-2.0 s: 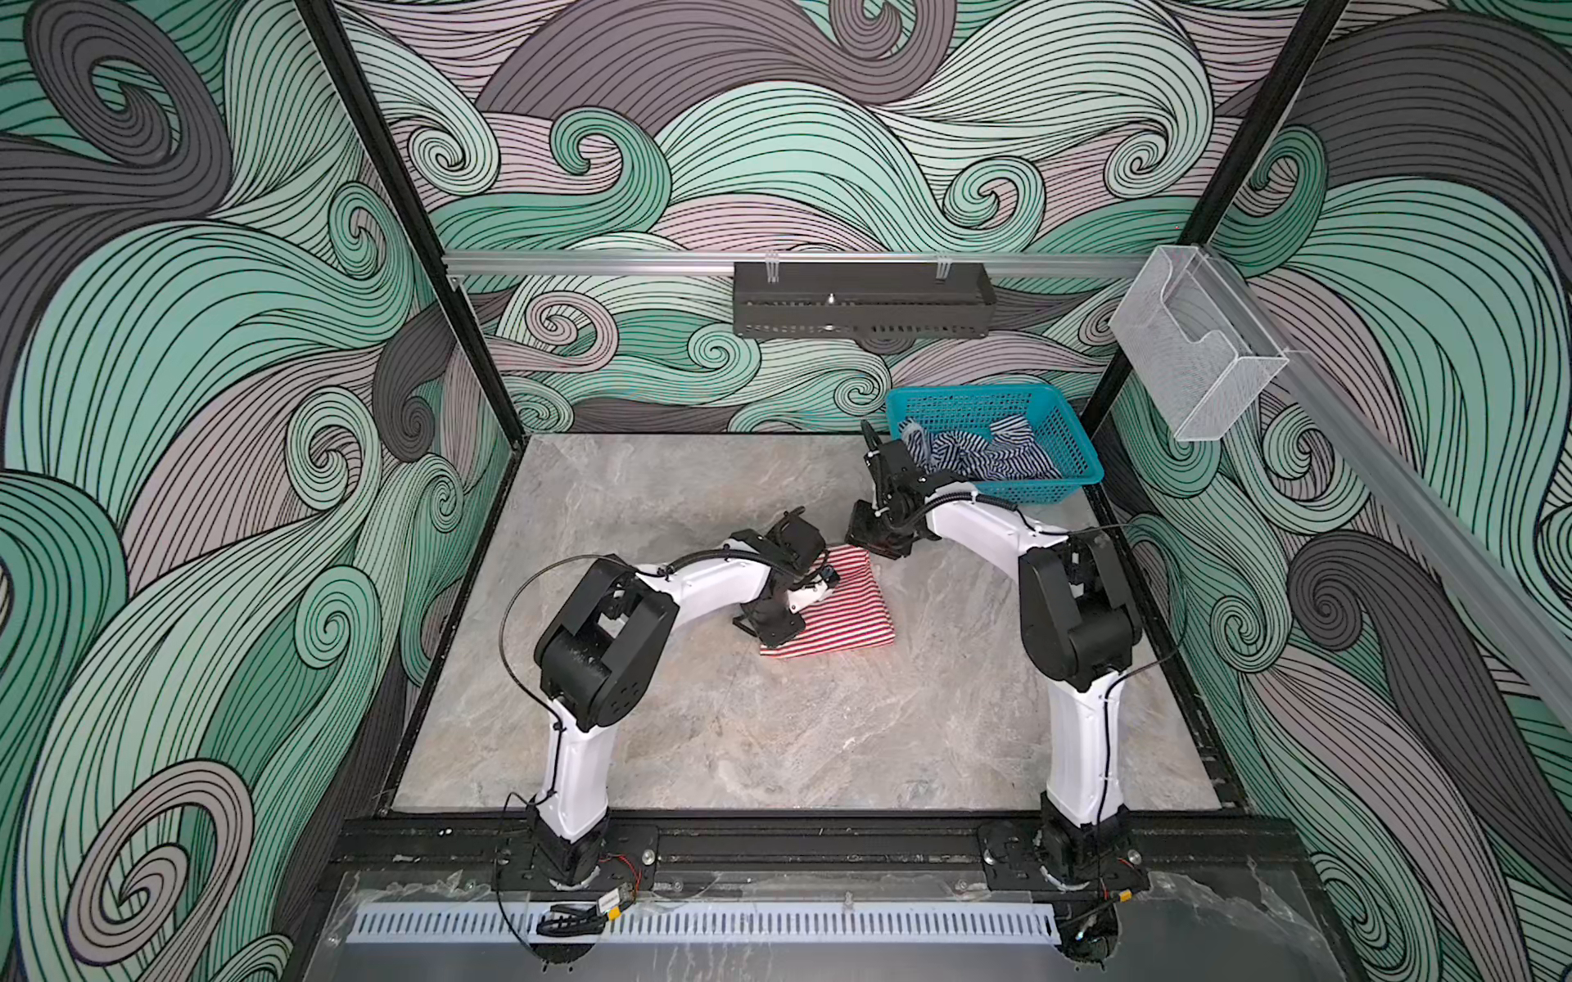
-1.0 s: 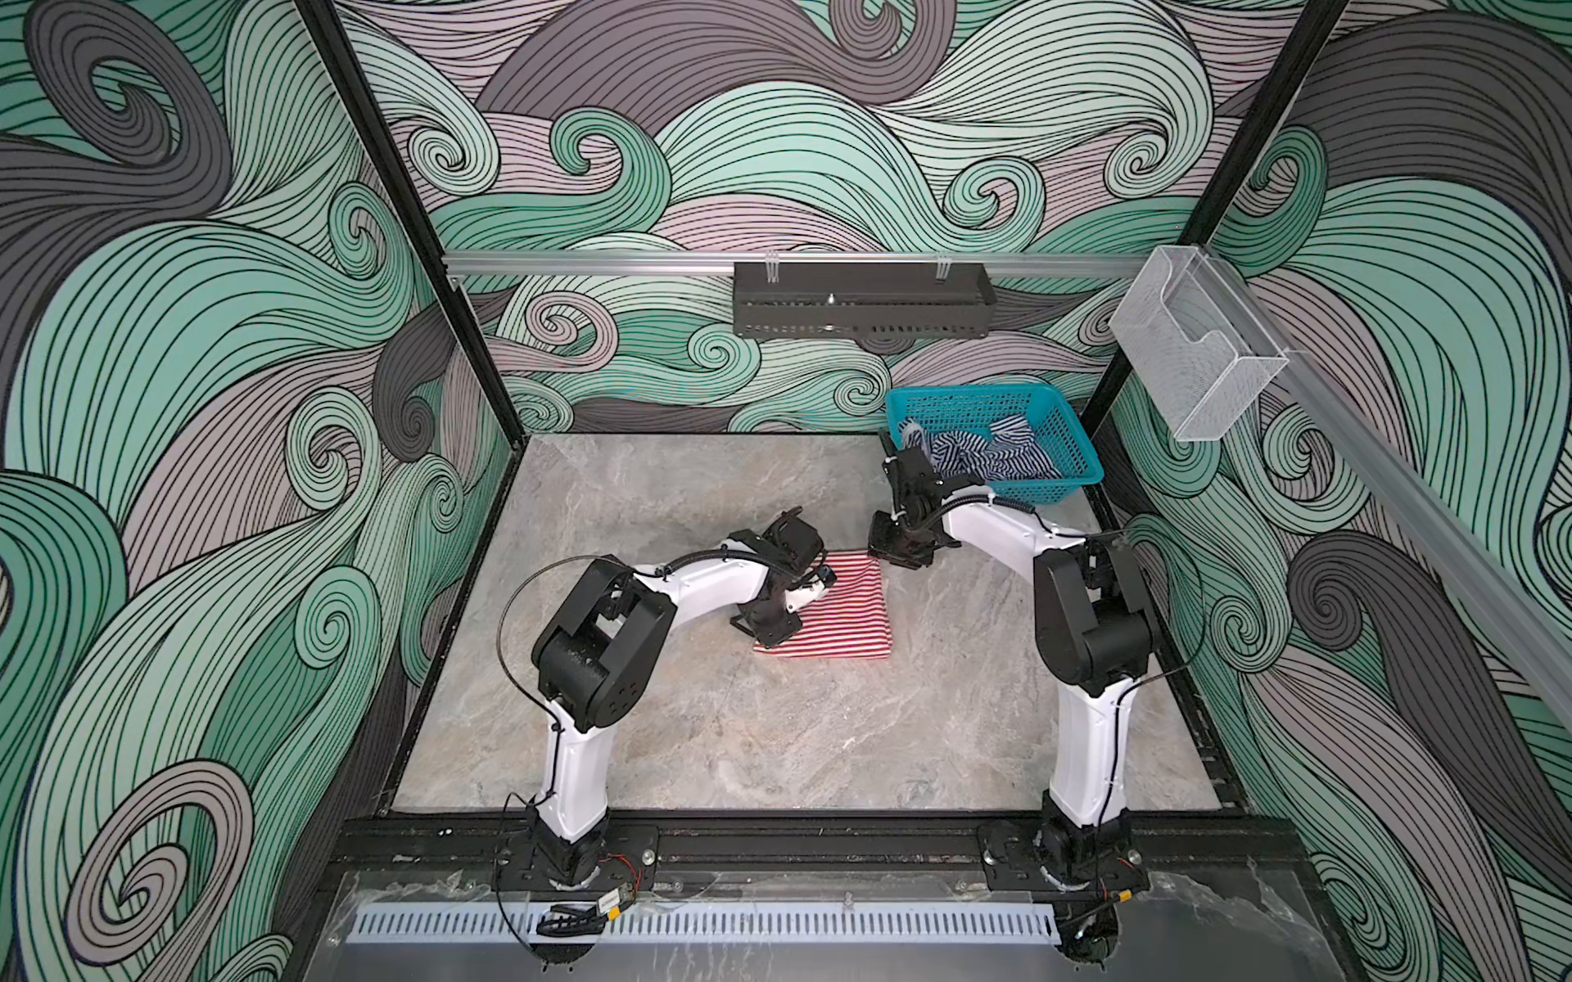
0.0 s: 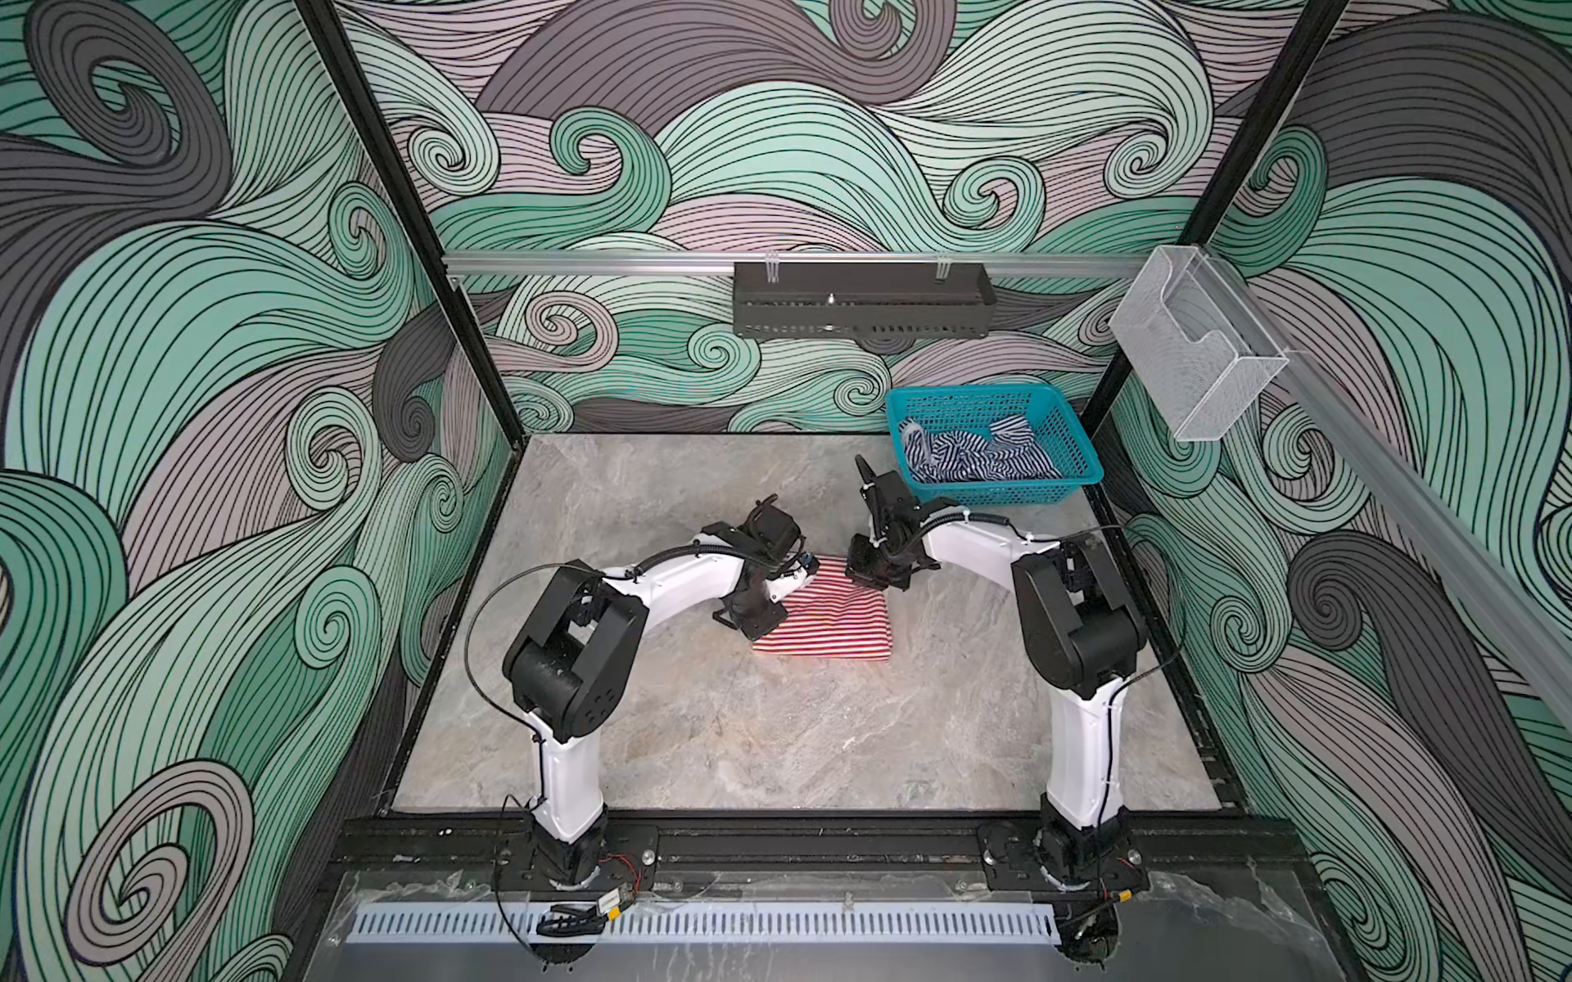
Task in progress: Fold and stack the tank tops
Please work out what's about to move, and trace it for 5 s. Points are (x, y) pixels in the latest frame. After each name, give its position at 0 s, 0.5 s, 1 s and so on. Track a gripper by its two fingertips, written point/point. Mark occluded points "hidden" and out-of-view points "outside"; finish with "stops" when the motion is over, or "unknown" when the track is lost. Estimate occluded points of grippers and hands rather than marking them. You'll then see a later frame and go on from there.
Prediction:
red and white striped tank top: (823, 604) (823, 604) (820, 604) (734, 592) (643, 610) (658, 614) (641, 612) (577, 607) (543, 609) stops
robot's left gripper: (753, 613)/(765, 629) (719, 571)/(734, 586) (601, 558)/(639, 568) (600, 563)/(639, 572) (619, 561)/(658, 571) (717, 594)/(748, 613) (713, 617)/(743, 635) (622, 609)/(655, 623) (585, 610)/(619, 624) (622, 611)/(654, 623) (617, 628)/(650, 640)
robot's right gripper: (854, 581)/(856, 581) (857, 564)/(877, 569) (837, 607)/(871, 616) (750, 580)/(782, 587) (681, 610)/(714, 615) (820, 585)/(853, 597) (849, 569)/(882, 583) (875, 520)/(907, 536) (901, 491)/(932, 509) (946, 445)/(978, 465) (967, 432)/(1005, 455)

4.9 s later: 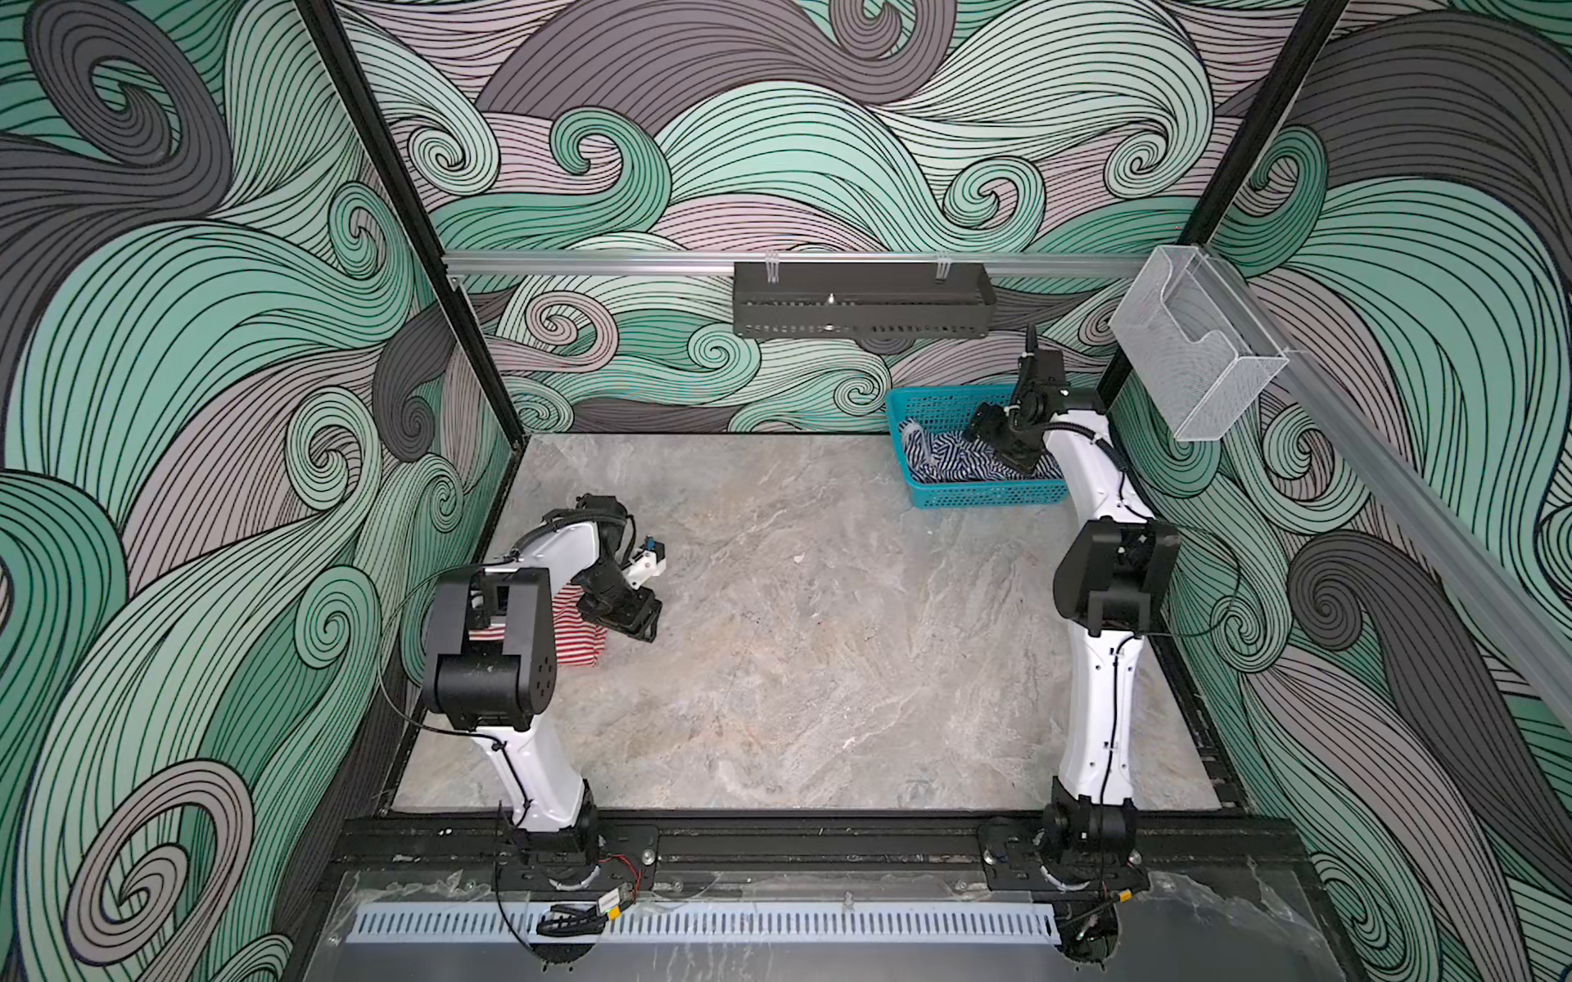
navy and white striped tank top: (978, 452) (978, 454) (978, 459) (978, 457) (937, 424) (838, 459) (784, 551) (799, 584) (807, 601) (798, 578) (805, 578)
robot's left gripper: (621, 628)/(653, 640) (596, 628)/(630, 640) (591, 628)/(627, 640) (589, 624)/(625, 635) (589, 622)/(625, 633) (575, 622)/(611, 632) (595, 606)/(632, 616) (688, 635)/(715, 658) (689, 606)/(714, 633) (640, 520)/(670, 541) (710, 576)/(736, 603)
robot's right gripper: (966, 436)/(1004, 459) (976, 446)/(1015, 467) (977, 474)/(1016, 490) (988, 467)/(989, 468) (984, 342)/(985, 342) (852, 353)/(854, 353) (827, 555)/(828, 555) (824, 583)/(849, 584) (835, 600)/(873, 600) (846, 597)/(881, 597) (850, 619)/(880, 619)

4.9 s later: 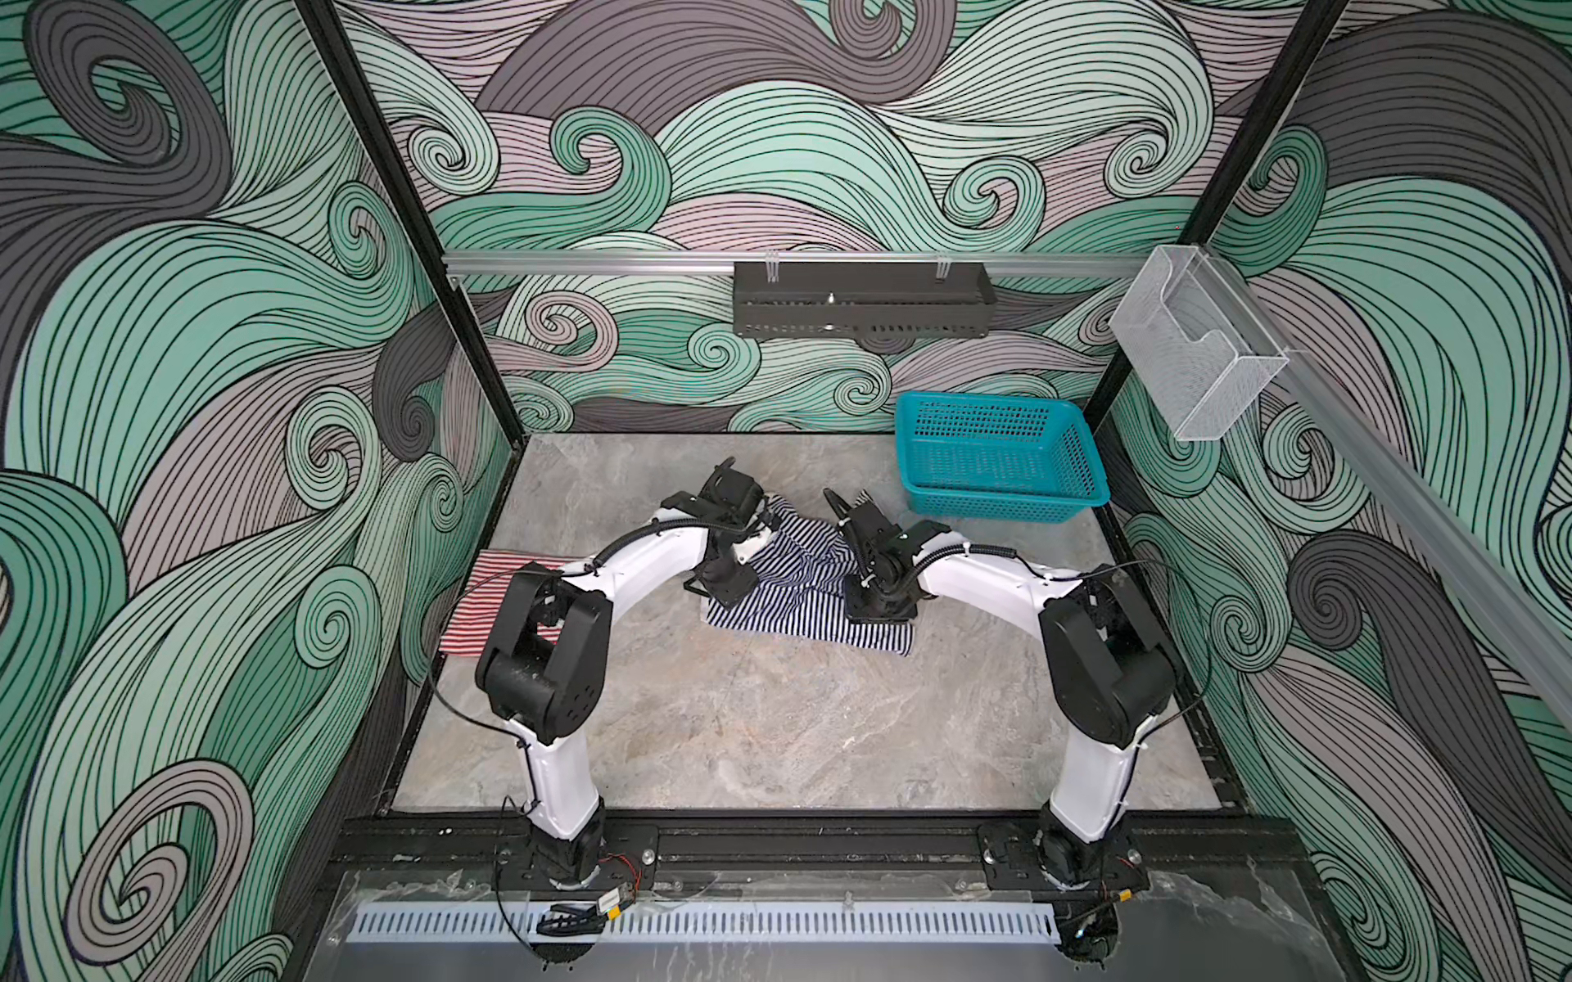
navy and white striped tank top: (806, 579) (800, 568) (783, 563) (760, 572) (761, 577) (761, 577) (764, 572) (771, 574) stops
robot's left gripper: (711, 568)/(738, 596) (703, 578)/(728, 606) (658, 493)/(686, 515) (646, 554)/(679, 579) (655, 640)/(683, 671) (652, 653)/(681, 685) (666, 671)/(691, 704) (720, 655)/(739, 692) (740, 642)/(758, 677) (713, 630)/(714, 631) (655, 641)/(680, 675)
robot's right gripper: (852, 617)/(876, 617) (859, 637)/(886, 638) (727, 663)/(750, 661) (774, 597)/(805, 604) (872, 616)/(904, 631) (868, 604)/(880, 613) (874, 582)/(874, 582) (866, 585)/(866, 586) (868, 590)/(868, 590) (880, 587)/(880, 588) (882, 588)/(883, 588)

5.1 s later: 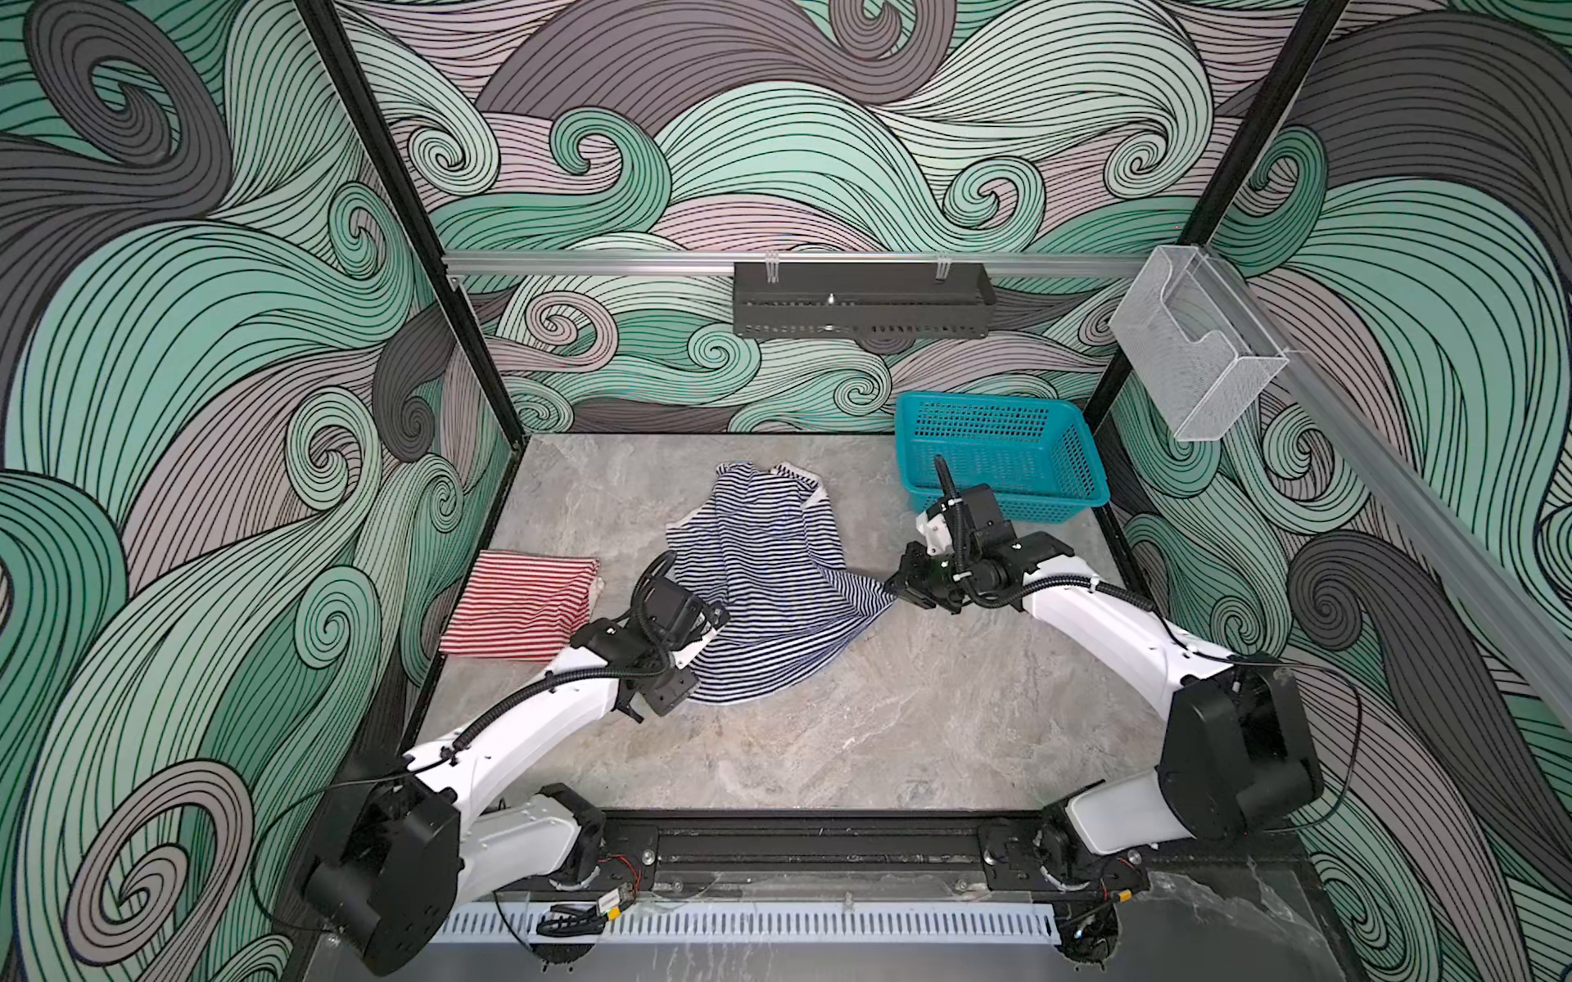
navy and white striped tank top: (771, 584) (772, 588) (774, 592) (774, 592) (768, 527) (719, 544) (770, 586) (780, 571) (773, 543) (769, 538) (769, 567)
robot's left gripper: (652, 649)/(679, 685) (633, 661)/(660, 692) (638, 666)/(662, 694) (665, 683)/(666, 684) (644, 488)/(646, 489) (525, 427)/(528, 429) (611, 431)/(613, 432) (632, 333)/(634, 333) (645, 479)/(647, 480) (654, 606)/(655, 607) (643, 673)/(644, 674)
robot's right gripper: (886, 588)/(886, 588) (898, 604)/(898, 604) (900, 610)/(900, 610) (900, 611)/(901, 611) (903, 480)/(903, 480) (945, 430)/(945, 430) (945, 373)/(945, 373) (899, 336)/(899, 336) (893, 471)/(893, 471) (890, 576)/(890, 576) (903, 616)/(903, 616)

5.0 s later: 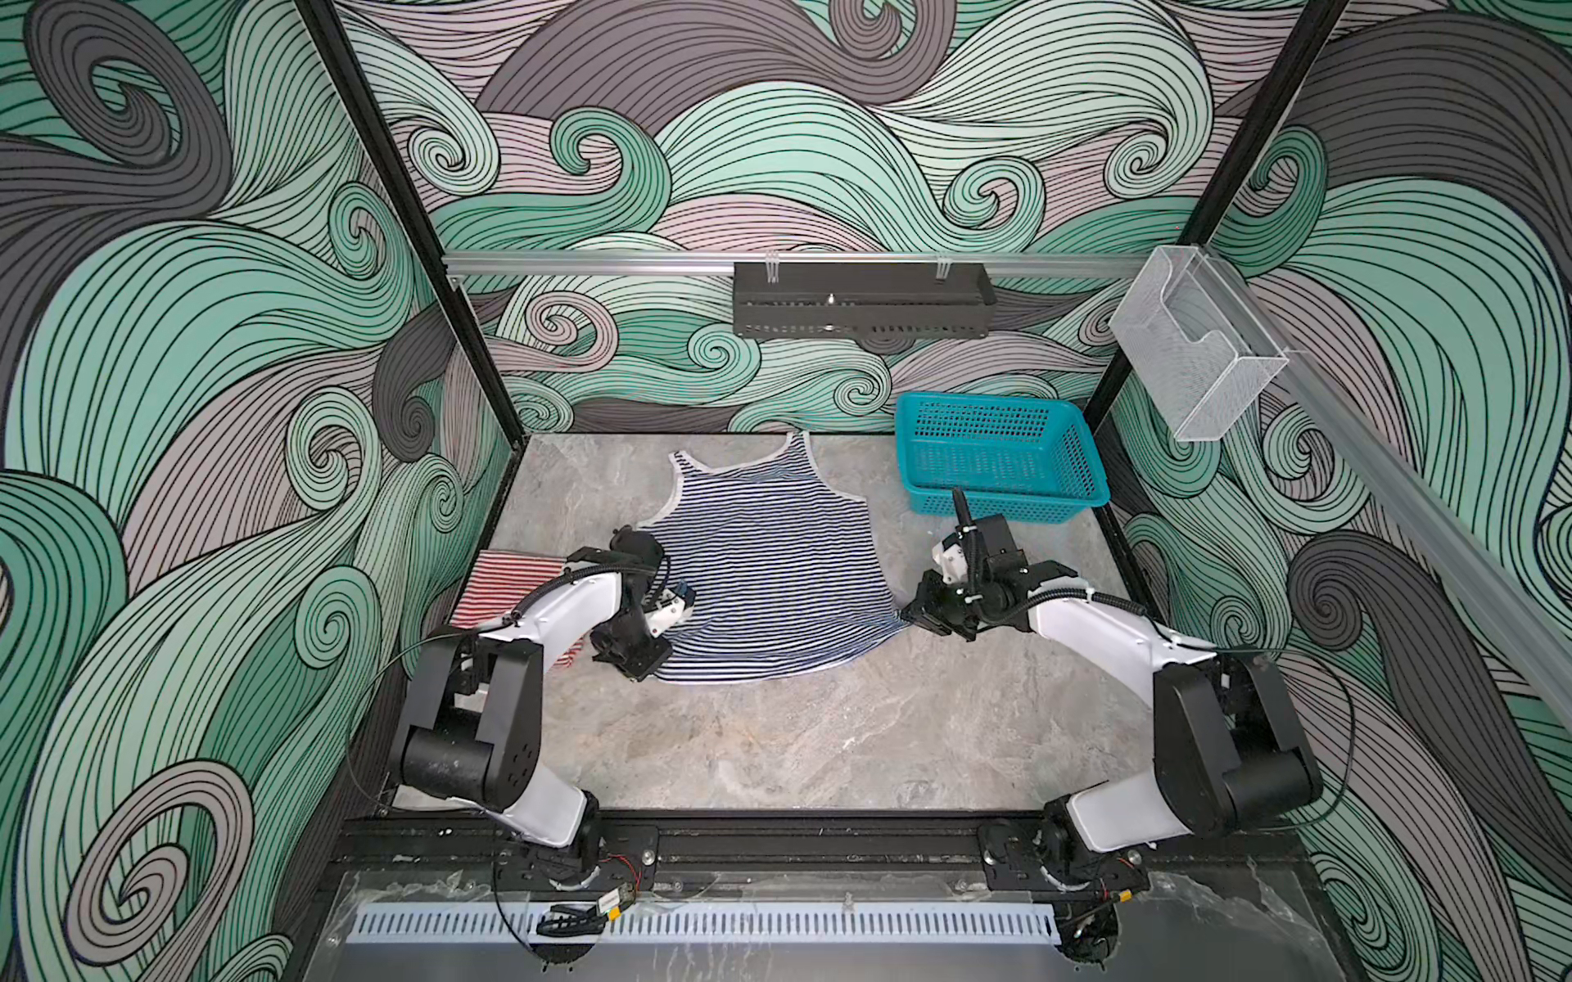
navy and white striped tank top: (769, 567) (774, 582) (774, 583) (774, 584) (774, 584) (774, 584) (774, 600) (792, 627) stops
robot's left gripper: (643, 673)/(644, 674) (634, 682)/(645, 693) (635, 639)/(649, 651) (641, 612)/(655, 623) (659, 568)/(671, 578) (664, 542)/(675, 552) (649, 575)/(660, 586) (689, 637)/(697, 650) (661, 560)/(671, 571) (654, 585)/(663, 595) (648, 637)/(657, 649)
robot's right gripper: (903, 616)/(903, 616) (901, 617)/(928, 631) (883, 529)/(895, 537) (963, 498)/(980, 514) (931, 555)/(948, 571) (832, 628)/(853, 639) (861, 605)/(883, 617) (888, 571)/(913, 581) (871, 635)/(899, 641) (890, 634)/(919, 640) (883, 575)/(911, 579)

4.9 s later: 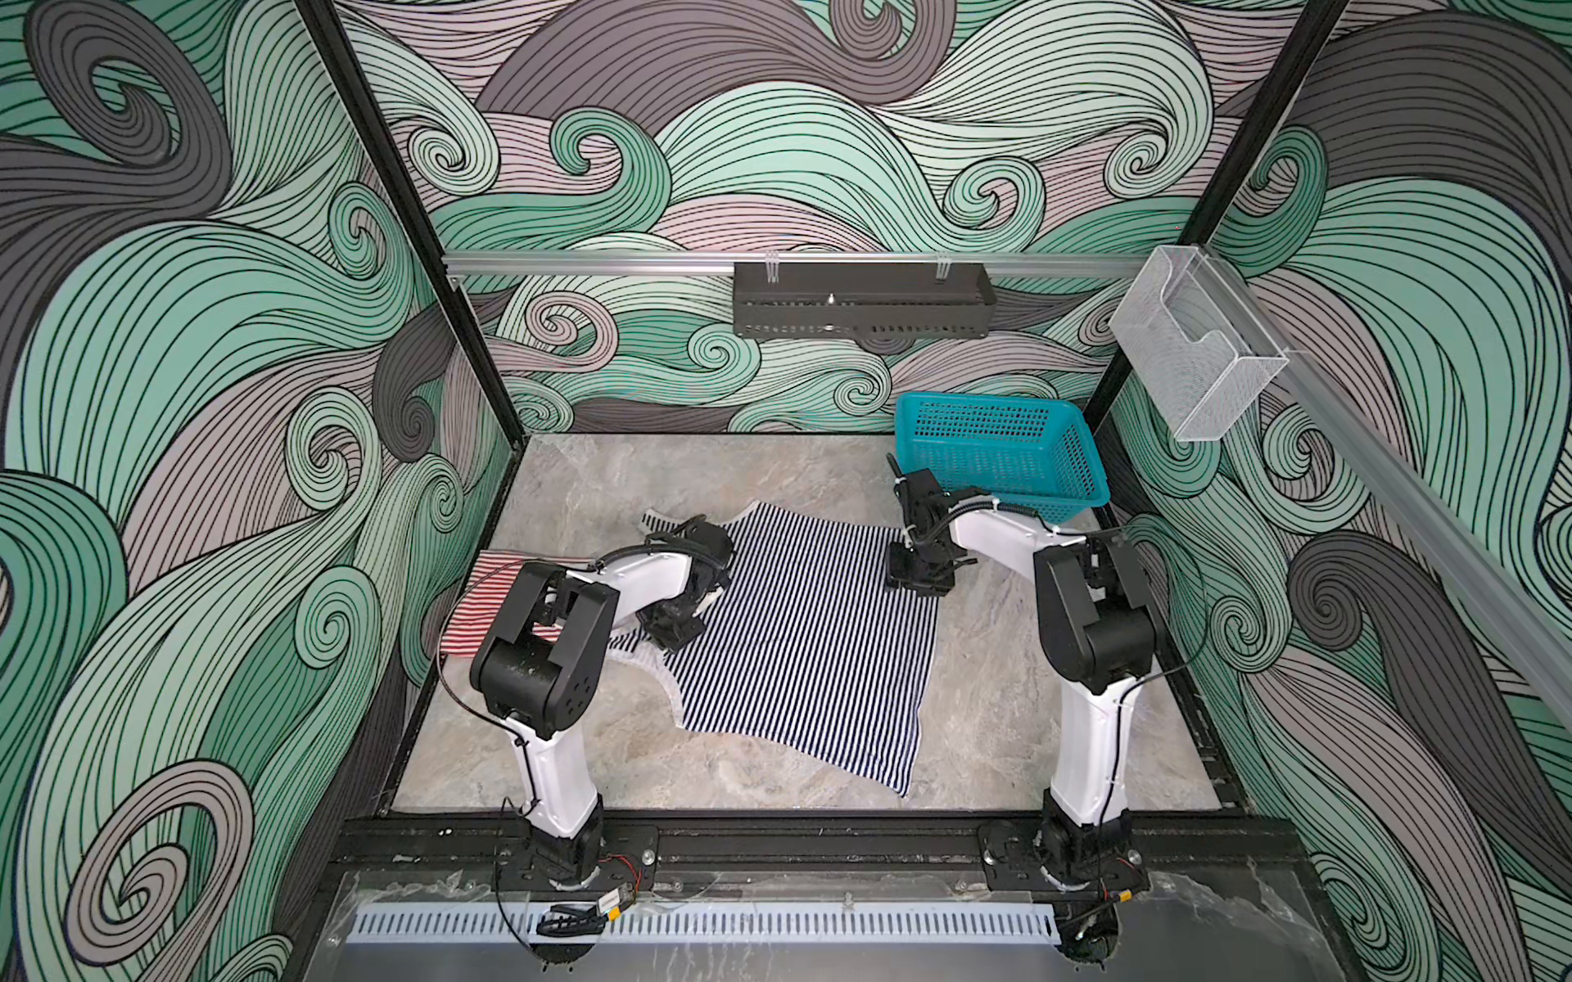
robot's left gripper: (651, 629)/(660, 641) (642, 625)/(652, 638) (664, 610)/(673, 622) (659, 614)/(669, 626) (647, 606)/(666, 625) (628, 657)/(654, 683) (630, 677)/(631, 678) (616, 678)/(617, 679) (592, 667)/(618, 690) (684, 644)/(701, 682) (737, 677)/(747, 717)
robot's right gripper: (888, 589)/(917, 593) (875, 553)/(904, 555) (881, 642)/(912, 641) (925, 597)/(956, 597) (883, 627)/(916, 623) (887, 660)/(919, 656) (892, 658)/(913, 655) (907, 654)/(928, 649) (906, 645)/(940, 642) (947, 712)/(979, 725) (964, 729)/(984, 742)

